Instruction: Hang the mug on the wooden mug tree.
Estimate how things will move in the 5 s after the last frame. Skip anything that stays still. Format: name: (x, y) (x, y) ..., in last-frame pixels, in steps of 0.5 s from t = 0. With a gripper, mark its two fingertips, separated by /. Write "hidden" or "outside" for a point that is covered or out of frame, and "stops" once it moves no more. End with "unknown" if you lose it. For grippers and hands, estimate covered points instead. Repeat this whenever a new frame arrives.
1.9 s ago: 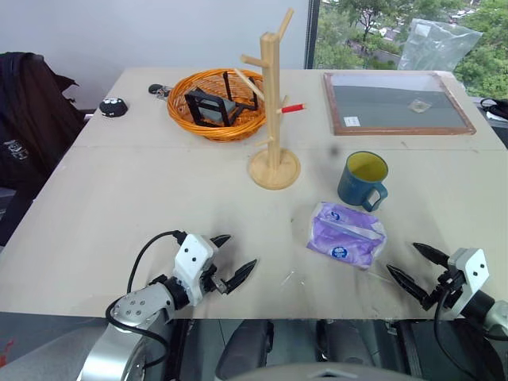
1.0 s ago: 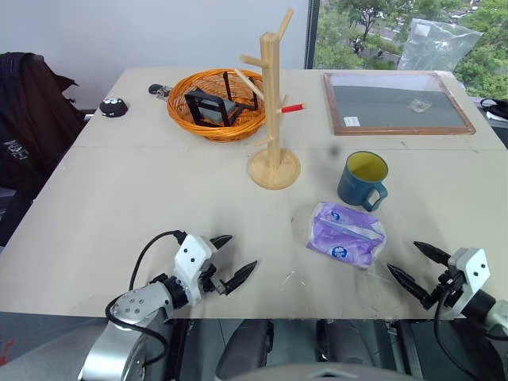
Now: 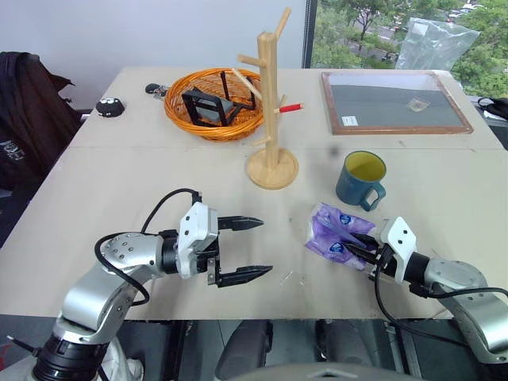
purple tissue pack: (342, 237) (372, 251) (378, 250) (350, 255) (348, 256) (363, 265) (360, 266) (360, 266) (361, 258) (415, 249) (460, 196)
left gripper: (264, 222)/(273, 267) (279, 227)/(279, 279) (302, 215)/(300, 266) (296, 225)/(293, 275) (294, 226)/(291, 276) (298, 226)/(294, 276) (305, 224)/(300, 275) (302, 227)/(298, 279) (300, 228)/(297, 279) (301, 230)/(296, 282) (319, 209)/(323, 253)
right gripper: (350, 233)/(342, 243) (403, 277)/(402, 280) (458, 231)/(449, 237) (389, 217)/(371, 256) (351, 248)/(348, 260) (373, 251)/(372, 256) (405, 248)/(400, 261) (364, 260)/(354, 306) (366, 257)/(358, 275) (424, 254)/(417, 265) (459, 201)/(451, 210)

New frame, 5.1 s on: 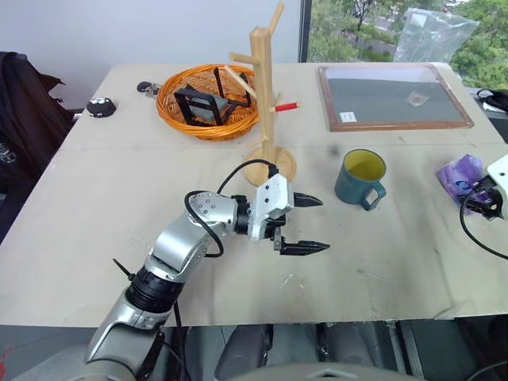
blue mug with yellow interior: (362, 179) (361, 178) (357, 176) (354, 174) (351, 172) (350, 167) (351, 166) (350, 171) (332, 152) (315, 134) (295, 125)
left gripper: (323, 203)/(330, 246) (309, 205)/(321, 246) (305, 196)/(319, 236) (304, 190)/(320, 228) (304, 186)/(321, 222) (302, 185)/(321, 220) (301, 185)/(319, 221) (294, 182)/(314, 216) (270, 160)/(300, 188) (236, 143)/(277, 163) (232, 143)/(275, 164)
right gripper: (464, 188)/(456, 197) (463, 178)/(436, 197) (407, 194)/(382, 199) (373, 198)/(354, 201) (362, 190)/(348, 196) (361, 181)/(354, 185) (368, 171)/(360, 178) (374, 163)/(366, 170) (354, 129)/(350, 136) (322, 98)/(321, 102) (298, 85)/(299, 93)

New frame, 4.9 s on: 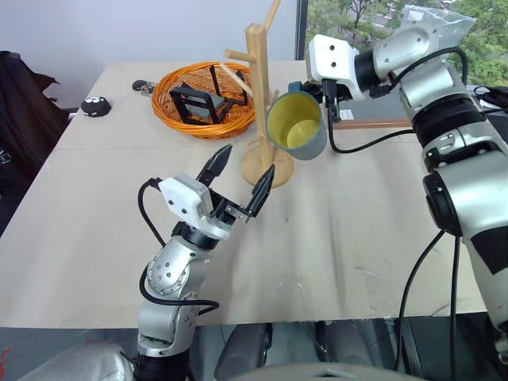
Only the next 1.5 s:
blue mug with yellow interior: (297, 124) (289, 129) (282, 138) (290, 139)
left gripper: (232, 144)/(275, 164) (234, 141)/(276, 161) (237, 143)/(278, 165) (242, 193)/(273, 214)
right gripper: (301, 86)/(301, 90) (287, 80)/(291, 101) (341, 56)/(331, 99) (373, 199)/(357, 223)

